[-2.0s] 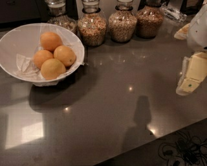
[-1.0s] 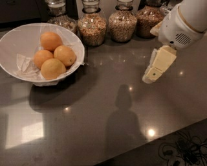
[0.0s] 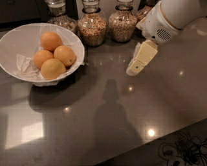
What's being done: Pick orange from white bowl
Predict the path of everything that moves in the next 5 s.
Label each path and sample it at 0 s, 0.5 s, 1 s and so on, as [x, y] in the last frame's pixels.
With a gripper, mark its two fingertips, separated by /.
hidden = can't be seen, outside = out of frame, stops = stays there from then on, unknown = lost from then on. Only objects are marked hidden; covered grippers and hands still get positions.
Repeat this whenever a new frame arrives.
robot gripper: [130, 73]/[137, 26] [114, 66]/[120, 21] [97, 60]/[103, 17] [83, 53]/[87, 13] [80, 52]/[83, 12] [66, 56]/[72, 18] [57, 58]/[66, 21] [52, 57]/[62, 23] [47, 60]/[59, 29] [40, 55]/[55, 27] [39, 52]/[53, 27]

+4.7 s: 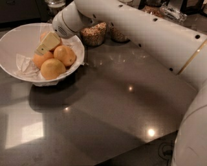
robot gripper: [38, 53]/[53, 27] [39, 52]/[53, 28] [42, 46]/[53, 32] [43, 47]/[53, 32] [40, 50]/[53, 30] [40, 49]/[52, 30] [40, 49]/[52, 30] [41, 48]/[52, 32] [43, 46]/[52, 33] [42, 45]/[51, 32] [41, 42]/[50, 29]

